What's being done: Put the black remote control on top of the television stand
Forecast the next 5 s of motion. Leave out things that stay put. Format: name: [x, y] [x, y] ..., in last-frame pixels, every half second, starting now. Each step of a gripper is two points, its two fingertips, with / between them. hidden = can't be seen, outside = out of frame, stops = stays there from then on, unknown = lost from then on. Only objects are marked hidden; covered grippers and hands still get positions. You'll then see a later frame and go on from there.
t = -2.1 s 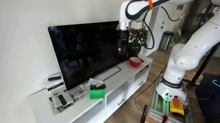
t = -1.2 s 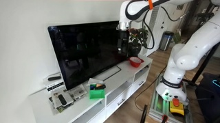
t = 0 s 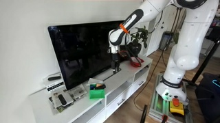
gripper: [118, 71]/[115, 73] [117, 72]/[114, 75] [117, 75]/[113, 78] [113, 80]/[109, 83] [108, 83]/[105, 85] [106, 85]/[103, 87] [105, 87]/[103, 88] [105, 87]/[103, 89] [104, 88]/[103, 88] [104, 87]/[103, 88] [106, 85]/[105, 85]

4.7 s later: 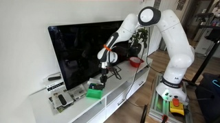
black remote control: [98, 87] [101, 86] [108, 85] [115, 80] [119, 78] [122, 77] [122, 77] [122, 76] [121, 75] [121, 75] [120, 76]
gripper: [104, 86]/[103, 87] [107, 85]/[107, 85] [115, 85]/[115, 85] [122, 82]/[122, 81] [125, 79]/[125, 78] [127, 79]/[126, 78] [127, 79]/[126, 79] [126, 78]/[125, 77] [124, 77]/[123, 76] [124, 78]/[122, 76] [125, 79]/[121, 76]

